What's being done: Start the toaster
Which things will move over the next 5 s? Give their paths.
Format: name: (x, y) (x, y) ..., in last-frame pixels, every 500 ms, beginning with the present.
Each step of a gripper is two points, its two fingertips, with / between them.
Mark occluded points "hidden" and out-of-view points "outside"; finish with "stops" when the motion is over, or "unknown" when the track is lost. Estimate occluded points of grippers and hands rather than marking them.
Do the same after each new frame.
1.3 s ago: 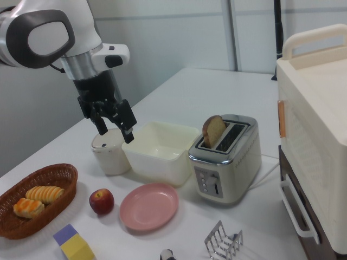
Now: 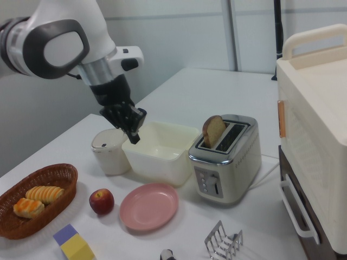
slice of bread: (215, 133) (215, 133) (215, 133) (215, 133) (215, 133) (215, 134) (215, 135) (215, 137) (215, 142) stops
toaster lever: (211, 180) (211, 180) (211, 180) (211, 180) (211, 180) (212, 182) (212, 183) (212, 185) (213, 190) stops
gripper: (137, 142)/(136, 142) (172, 156)/(172, 156) (197, 174)/(197, 174) (212, 181)/(212, 181) (213, 182)/(212, 182) (212, 180)/(212, 180) (212, 180)/(212, 180) (212, 185)/(212, 184) (214, 188)/(214, 188) (215, 193)/(215, 193) (215, 194)/(215, 194)

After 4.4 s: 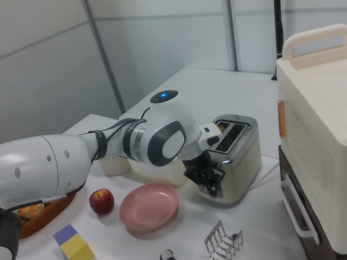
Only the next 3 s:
slice of bread: (216, 146) (215, 143) (215, 141) (214, 136) (214, 132) stops
toaster lever: (214, 194) (213, 191) (213, 189) (212, 185) (211, 180) stops
gripper: (215, 193)/(215, 193) (215, 194)/(215, 194) (216, 191)/(215, 191) (204, 171)/(204, 171) (180, 158)/(180, 158) (157, 156)/(156, 155) (151, 149)/(144, 147)

